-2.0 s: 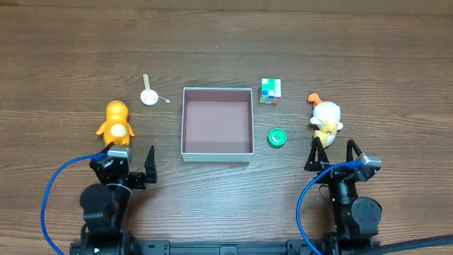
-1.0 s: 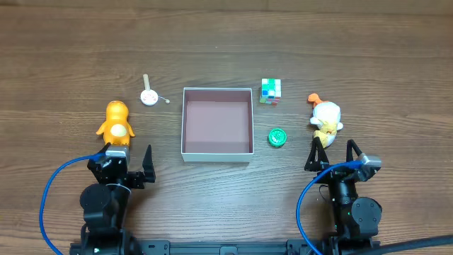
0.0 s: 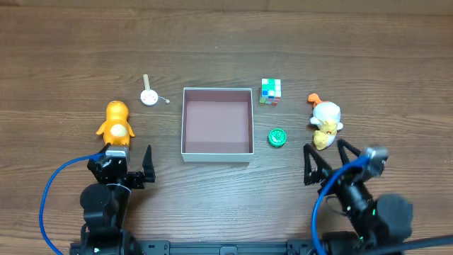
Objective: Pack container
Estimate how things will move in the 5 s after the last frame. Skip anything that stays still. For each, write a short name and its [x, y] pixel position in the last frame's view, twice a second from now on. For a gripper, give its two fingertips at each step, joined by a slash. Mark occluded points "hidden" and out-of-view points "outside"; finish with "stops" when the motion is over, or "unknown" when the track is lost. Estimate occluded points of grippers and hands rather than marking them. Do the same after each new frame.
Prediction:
white and yellow plush duck: [326, 122] [326, 122] [326, 122] [327, 116] [329, 110] [315, 107] [240, 120] [233, 121] [236, 124] [244, 125] [242, 128]
robot's right gripper: [304, 148]/[336, 140] [310, 118]/[345, 126] [330, 103]/[364, 115] [319, 105]/[350, 115] [316, 117]/[336, 123] [321, 90]/[333, 93] [234, 113]/[246, 113] [231, 119]/[241, 119] [229, 119]/[243, 120] [236, 119]/[256, 120] [231, 119]/[255, 120]

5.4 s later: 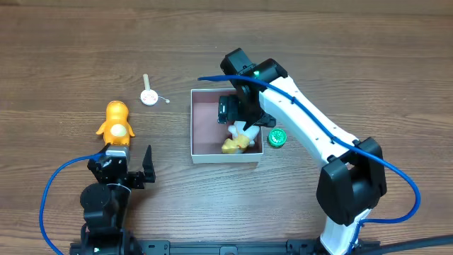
robot's right gripper: [226, 121]/[261, 122] [277, 91]/[315, 92] [332, 86]/[368, 98] [325, 78]/[359, 89] [323, 75]/[355, 87] [281, 68]/[315, 71] [262, 85]/[295, 86] [260, 80]/[292, 81] [259, 84]/[290, 85] [261, 89]/[289, 90] [269, 85]/[286, 85]

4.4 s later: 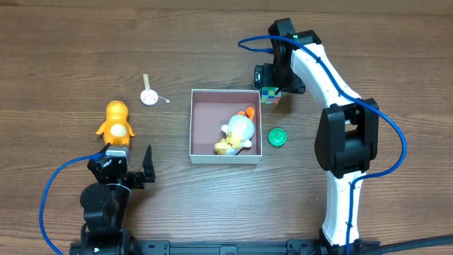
multicolored puzzle cube: [270, 91] [275, 90] [272, 72] [242, 89] [238, 99] [242, 105] stops
robot's right gripper: [260, 89]/[290, 90] [268, 87]/[285, 88] [276, 56]/[296, 56] [224, 82]/[243, 80] [230, 97]/[249, 96] [230, 101]/[250, 99] [238, 98]/[262, 96] [303, 44]/[343, 56] [322, 70]/[353, 94] [308, 98]/[328, 130] [299, 116]/[311, 146]

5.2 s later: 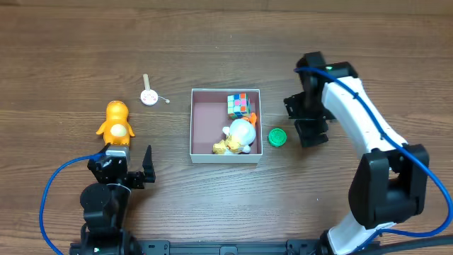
green round toy: [277, 137] [277, 137] [277, 137] [277, 138] [277, 139] [273, 110] [249, 89] [216, 132] [210, 141] stops
robot's left gripper: [111, 146]/[148, 148] [111, 146]/[148, 148] [111, 146]/[148, 148] [111, 146]/[148, 148] [111, 146]/[148, 148] [111, 146]/[148, 148] [111, 146]/[148, 148] [111, 146]/[148, 148] [111, 146]/[148, 148] [106, 136]/[145, 138] [98, 101]/[142, 112]
robot's right gripper: [292, 117]/[307, 146] [282, 117]/[296, 145] [275, 120]/[289, 148] [275, 130]/[288, 157] [275, 135]/[282, 150] [284, 93]/[291, 107] [230, 77]/[249, 84] [217, 98]/[239, 102] [280, 33]/[317, 47] [339, 69]/[369, 90] [339, 62]/[368, 83]

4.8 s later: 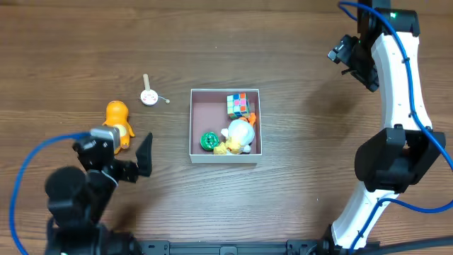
orange rubber animal toy: [116, 127] [116, 127] [116, 127] [116, 127] [134, 106] [181, 73] [215, 103] [212, 114] [209, 114] [208, 115] [207, 117]
robot's left gripper: [109, 127]/[150, 135] [92, 112]/[131, 111] [91, 133]/[126, 129] [98, 139]/[131, 135] [98, 113]/[117, 109] [178, 81]/[199, 81] [205, 115]/[226, 112] [200, 123]/[224, 120] [196, 116]/[218, 113] [190, 122]/[216, 121] [198, 114]/[214, 114]

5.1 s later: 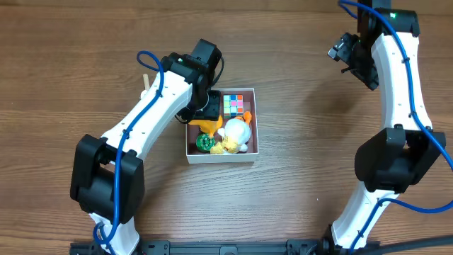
orange rubber animal toy: [207, 118] [205, 103] [198, 125] [198, 125] [199, 125] [204, 128] [209, 131] stops
robot's left gripper: [199, 117]/[214, 117] [197, 98]/[215, 100] [189, 107]/[218, 111] [198, 111]/[198, 111] [194, 114]/[194, 114] [214, 136]/[214, 136] [210, 129]/[210, 129] [209, 138]/[209, 138] [211, 141]/[211, 141] [200, 117]/[200, 117] [113, 76]/[127, 74]

